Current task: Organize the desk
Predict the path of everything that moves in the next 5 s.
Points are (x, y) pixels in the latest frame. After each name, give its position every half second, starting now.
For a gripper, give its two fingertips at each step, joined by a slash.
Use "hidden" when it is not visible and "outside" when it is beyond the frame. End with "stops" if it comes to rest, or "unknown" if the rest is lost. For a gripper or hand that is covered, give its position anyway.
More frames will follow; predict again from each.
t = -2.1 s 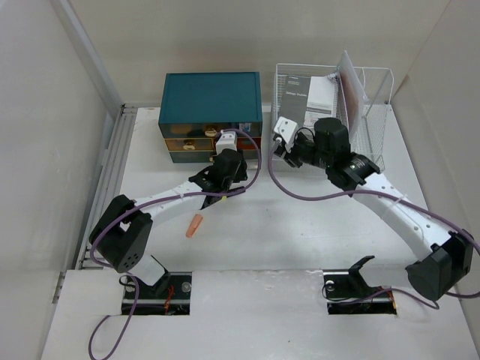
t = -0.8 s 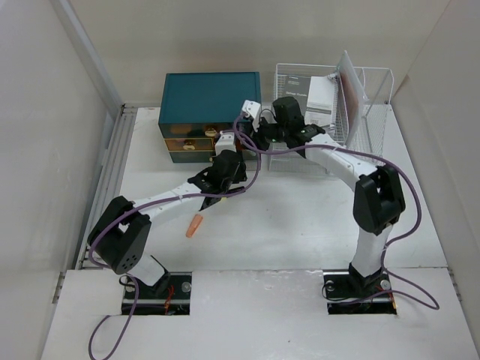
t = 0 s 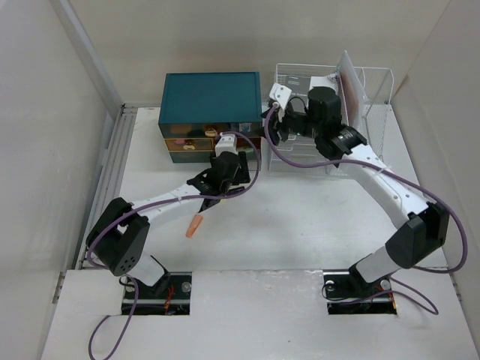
orange highlighter: (194, 226) (194, 226) (194, 226) (194, 226) (193, 226) (196, 232) (211, 236) hidden hidden hidden hidden
robot's left gripper: (231, 170)/(247, 170) (229, 176)/(251, 176) (178, 170)/(182, 169) (126, 188)/(144, 178) (125, 190)/(140, 181) (120, 192)/(134, 184) (121, 192)/(134, 184) (124, 190)/(139, 183) (128, 189)/(143, 182) stops
robot's right gripper: (254, 130)/(260, 116) (271, 134)/(278, 121) (245, 199)/(243, 189) (208, 225)/(200, 214) (200, 229)/(192, 219) (197, 228)/(192, 223) (219, 241)/(216, 237) (209, 187)/(209, 180) (236, 139)/(238, 132) (235, 152)/(239, 136) (230, 159)/(230, 159)

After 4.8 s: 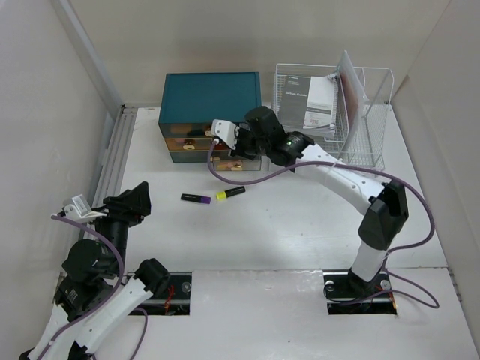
black highlighter with purple cap: (196, 199) (196, 199) (196, 199) (196, 199) (196, 199) (196, 199) (197, 199) (198, 199) (213, 202) (246, 167) (270, 135)
small red-rimmed drawer: (237, 157) (237, 155) (237, 146) stops
robot's left gripper: (129, 189)/(144, 181) (129, 189)/(145, 181) (131, 189)/(147, 181) (132, 188)/(148, 181) (131, 188)/(147, 180) (132, 188)/(148, 180) (132, 188)/(148, 180) (132, 188)/(148, 180) (142, 183)/(157, 177) (186, 185)/(204, 179) (198, 183)/(214, 179)
robot's right gripper: (233, 147)/(233, 147) (234, 175)/(234, 175) (241, 153)/(241, 153) (242, 153)/(242, 153) (205, 180)/(208, 171) (205, 201)/(207, 191) (202, 206)/(205, 195) (201, 202)/(202, 197) (223, 212)/(224, 206) (249, 167)/(253, 160) (275, 140)/(280, 133)

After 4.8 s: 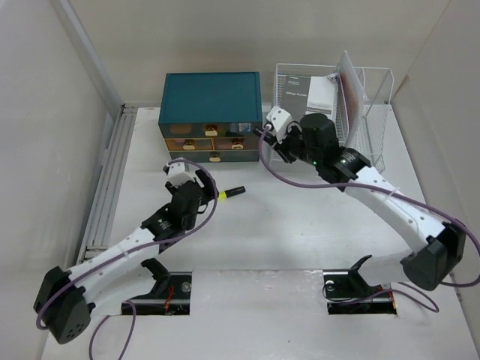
black highlighter with purple cap: (268, 138) (274, 129) (277, 128) (278, 129) (277, 130) (277, 130) (279, 130) (276, 134) (262, 152) (240, 165) (241, 161)
wide translucent drawer: (215, 156) (215, 156) (215, 156) (215, 156) (215, 156) (215, 156) (215, 156) (215, 157) (214, 165) (214, 169) (214, 170)
robot's left gripper: (194, 186)/(212, 180) (193, 168)/(207, 164) (200, 175)/(209, 169) (209, 172)/(216, 166) (208, 161)/(215, 154) (208, 162)/(215, 155) (209, 162)/(215, 155) (212, 161)/(216, 156) (211, 178)/(214, 173) (210, 183)/(213, 179) (210, 185)/(213, 180)
robot's right gripper: (272, 145)/(277, 139) (279, 137)/(285, 130) (282, 138)/(287, 131) (283, 138)/(288, 132) (282, 139)/(287, 132) (282, 139)/(287, 132) (283, 140)/(288, 133) (282, 140)/(287, 134) (265, 164)/(267, 157) (242, 168)/(244, 161) (243, 163)/(246, 155)

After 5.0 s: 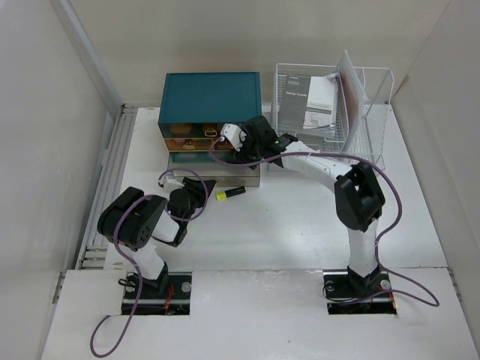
black highlighter with purple cap: (241, 161) (242, 171) (242, 169) (242, 169) hidden hidden hidden (242, 171) (244, 165) hidden hidden
black highlighter with yellow cap: (230, 193) (230, 193) (230, 193) (230, 193) (229, 194) (231, 194) (231, 179) (232, 165) (231, 162) (230, 160) hidden
wide translucent drawer: (214, 170) (214, 170) (214, 169) (214, 169) (214, 169) (214, 169) (214, 170) (214, 170) (214, 166) (215, 160) (216, 157)
robot's left gripper: (210, 185)/(213, 180) (210, 184)/(213, 179) (211, 182)/(214, 178) (211, 182)/(214, 178) (211, 183)/(214, 178) (211, 183)/(214, 178) (211, 183)/(214, 179) (210, 186)/(213, 182) (211, 183)/(214, 179) (212, 168)/(215, 163) (214, 160)/(219, 155)
robot's right gripper: (242, 163)/(246, 154) (238, 166)/(240, 161) (242, 198)/(241, 192) (236, 198)/(236, 191) (234, 199)/(233, 189) (238, 205)/(237, 199) (240, 192)/(240, 186) (233, 162)/(234, 156) (233, 167)/(236, 157) (246, 138)/(246, 138) (257, 142)/(257, 142)

